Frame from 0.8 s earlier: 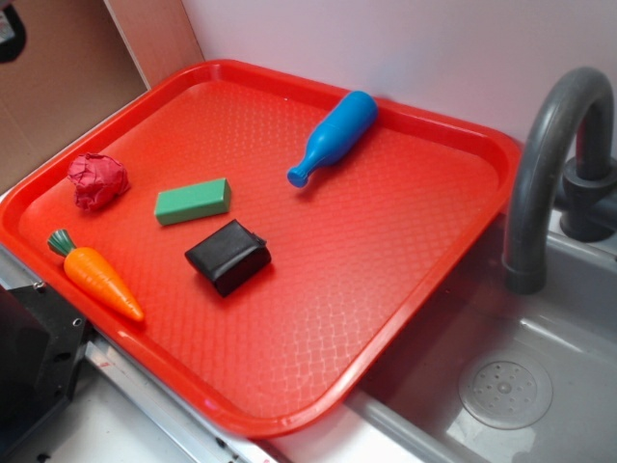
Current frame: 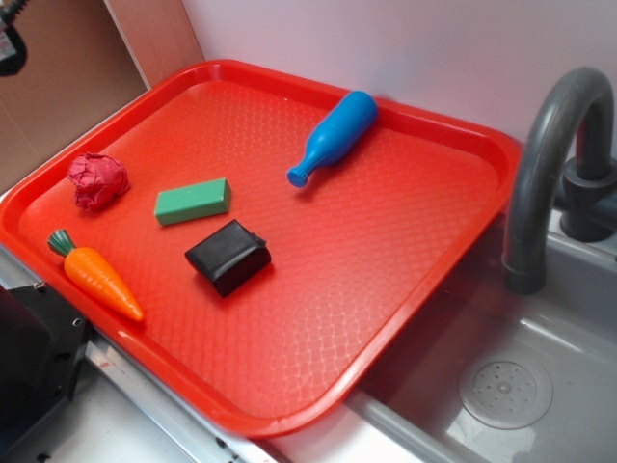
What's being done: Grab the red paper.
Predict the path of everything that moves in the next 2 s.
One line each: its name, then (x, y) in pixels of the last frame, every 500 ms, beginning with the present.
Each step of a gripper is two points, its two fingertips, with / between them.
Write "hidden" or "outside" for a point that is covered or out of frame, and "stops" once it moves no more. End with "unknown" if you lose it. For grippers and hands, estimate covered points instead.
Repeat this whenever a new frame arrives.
robot's right gripper: outside/(12, 67) (23, 60)/(38, 101) (39, 89)/(56, 133) (56, 126)/(75, 168) (83, 159)/(99, 199)

